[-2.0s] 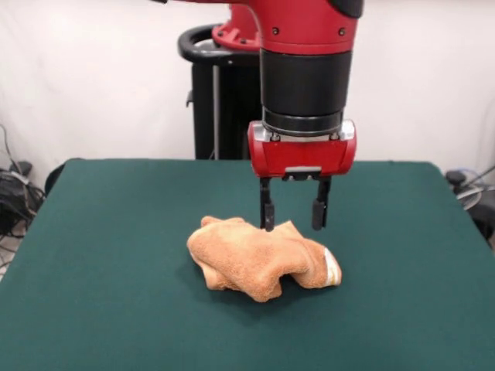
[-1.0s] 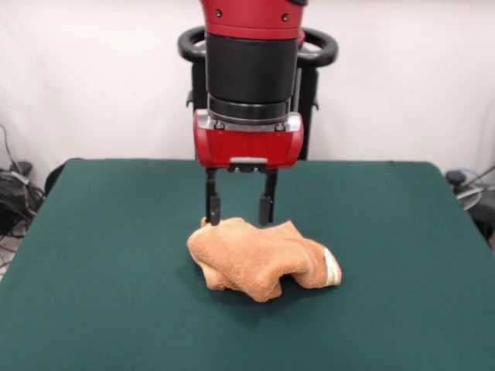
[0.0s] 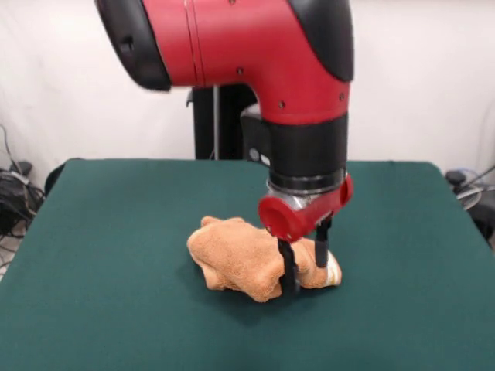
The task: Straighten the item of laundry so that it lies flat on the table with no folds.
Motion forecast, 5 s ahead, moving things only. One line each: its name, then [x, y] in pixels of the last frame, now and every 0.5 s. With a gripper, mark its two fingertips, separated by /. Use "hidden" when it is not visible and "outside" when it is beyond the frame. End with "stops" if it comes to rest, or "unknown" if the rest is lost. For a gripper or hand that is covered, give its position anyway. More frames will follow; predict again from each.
gripper: [324, 262]/[305, 279] [326, 274]/[314, 294] [327, 277]/[317, 296] [326, 269]/[315, 289] [307, 247]/[295, 267] [306, 246]/[294, 265] [307, 246]/[295, 265] [306, 242]/[294, 261] [307, 237]/[295, 256] stops

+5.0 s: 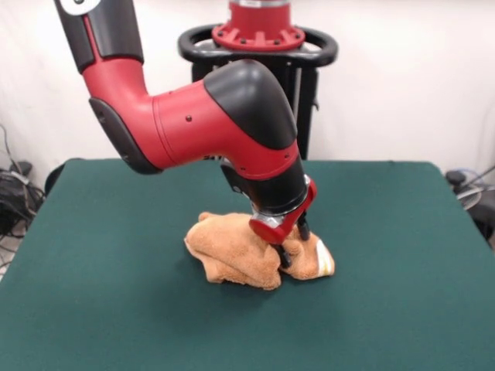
orange towel: [258, 250] [258, 247] [258, 246] [258, 244] [256, 240] [234, 227] [217, 226] [210, 232] [213, 240] [218, 254] [201, 290]
gripper: [310, 236]/[299, 255] [312, 232]/[301, 251] [313, 231]/[303, 248] [308, 239]/[308, 239] [306, 228]/[306, 228] [279, 202]/[279, 202] [252, 199]/[252, 199] [236, 206]/[236, 206] [243, 209]/[243, 209] [246, 202]/[246, 202] [225, 240]/[225, 240]

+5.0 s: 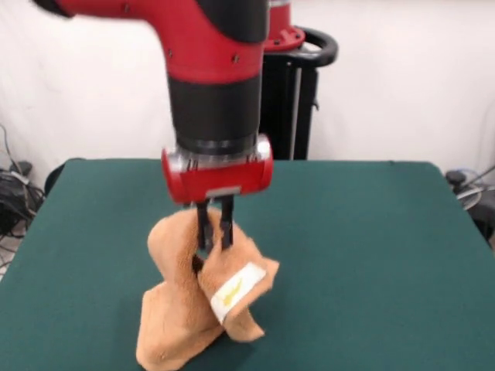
orange towel: [201, 290] [209, 340] [212, 351] [209, 348] [207, 334] [207, 339] [208, 328] [210, 306] [213, 289] [217, 293] [217, 301]
gripper: [224, 245]/[224, 245] [231, 341]/[231, 341] outside [212, 366]/[212, 366] [213, 344]/[213, 344] [209, 358]/[209, 358] [217, 346]/[217, 346] [232, 300]/[232, 300] [248, 268]/[248, 268] [263, 275]/[263, 275] [264, 285]/[264, 285]

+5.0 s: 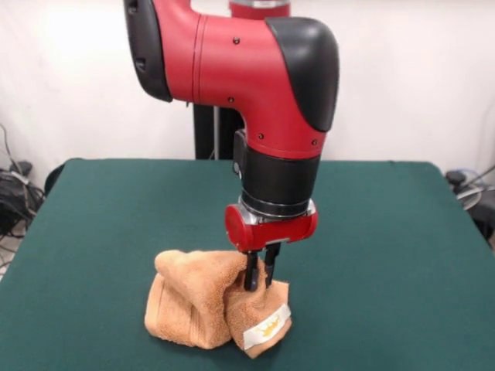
orange towel: [217, 301] [215, 298] [217, 295] [221, 287] [220, 291] [223, 287] [236, 253] [279, 230] [319, 197] [374, 201] [424, 223]
gripper: [264, 285]/[264, 285] [256, 276]/[256, 276] [263, 273]/[263, 273] [269, 261]/[269, 261] [264, 264]/[264, 264] [275, 256]/[275, 256] [274, 186]/[274, 186] [299, 146]/[299, 146] [327, 110]/[327, 110] [386, 107]/[386, 107] [476, 130]/[476, 130]

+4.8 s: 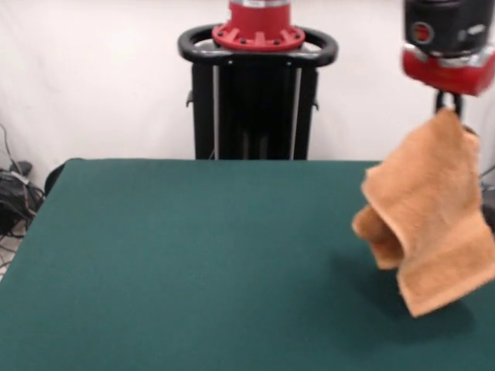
orange towel: [430, 215] [410, 241] [375, 266] [335, 287] [311, 315] [302, 338] [300, 343] [291, 343] [271, 342] [261, 342] [255, 339]
gripper: [445, 121]/[445, 121] [491, 153]/[491, 153] [439, 200]/[439, 200] [389, 217]/[389, 217] [361, 257]/[361, 257] [339, 301]/[339, 301] [337, 316]/[337, 316] [328, 312]/[328, 312] [307, 305]/[307, 305] [287, 302]/[287, 302] [276, 301]/[276, 301]

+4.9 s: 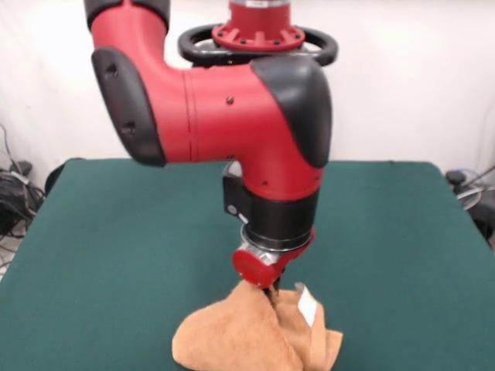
orange towel: [256, 341] [250, 326] [252, 307] [256, 289] [265, 279] [266, 271] [254, 264] [243, 263] [237, 273] [236, 278] [236, 280]
gripper: [279, 303]/[279, 303] [261, 286]/[261, 286] [260, 267]/[260, 267] [269, 248]/[269, 248] [278, 229]/[278, 229] [279, 215]/[279, 215] [259, 207]/[259, 207] [241, 205]/[241, 205] [230, 222]/[230, 222] [231, 232]/[231, 232] [231, 232]/[231, 232]

